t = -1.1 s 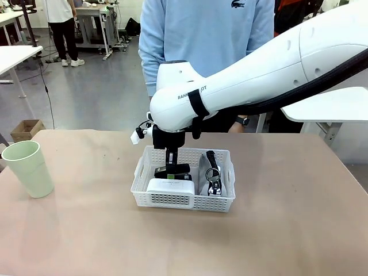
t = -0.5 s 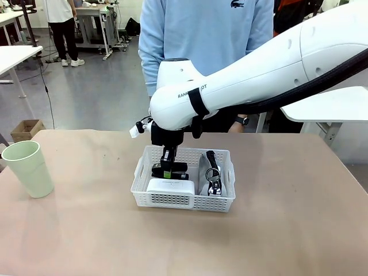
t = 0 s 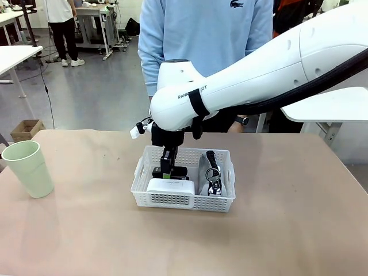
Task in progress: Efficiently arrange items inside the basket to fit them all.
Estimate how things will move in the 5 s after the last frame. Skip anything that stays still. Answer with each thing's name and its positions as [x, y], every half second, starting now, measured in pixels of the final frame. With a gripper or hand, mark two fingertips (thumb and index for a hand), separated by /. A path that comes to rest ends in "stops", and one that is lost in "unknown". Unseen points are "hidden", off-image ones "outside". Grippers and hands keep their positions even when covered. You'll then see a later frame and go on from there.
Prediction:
hand on the left: outside outside [168, 137]/[164, 145] [168, 137]/[164, 145] [168, 137]/[164, 145] [168, 137]/[164, 145] [171, 131]/[167, 139] [176, 117]/[174, 123] [164, 148]/[162, 157] [163, 160]/[162, 169] [163, 169]/[163, 179]
hand on the right: [227, 140]/[231, 148] [227, 140]/[230, 148] [226, 139]/[230, 147] [226, 139]/[229, 147] [225, 139]/[229, 147] [225, 139]/[228, 147] [220, 131]/[222, 139] [202, 116]/[201, 123] [179, 151]/[176, 162] [179, 161]/[177, 171] [181, 169]/[180, 179]
robot's right gripper: [171, 169]/[166, 179] [172, 163]/[165, 179] [181, 153]/[172, 168] [199, 144]/[188, 155] [199, 144]/[188, 155] [204, 141]/[191, 149] [256, 148]/[248, 147] [330, 161]/[331, 141] [332, 161]/[333, 138] stops

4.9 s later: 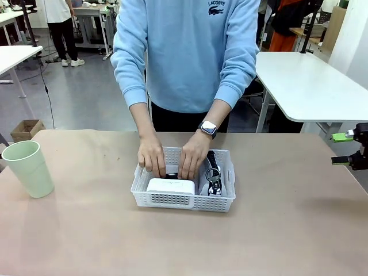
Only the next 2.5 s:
hand on the left: [163, 168]/[163, 178] [163, 170]/[164, 180] [163, 113]/[160, 116] [156, 127]/[153, 133] [151, 138]/[148, 146] [152, 138]/[149, 146]
hand on the right: [181, 169]/[179, 179] [182, 171]/[181, 182] [202, 112]/[206, 114] [209, 127]/[213, 132] [215, 139]/[218, 147] [215, 139]/[218, 147]
robot's left gripper: outside outside outside outside outside outside/[7, 160]

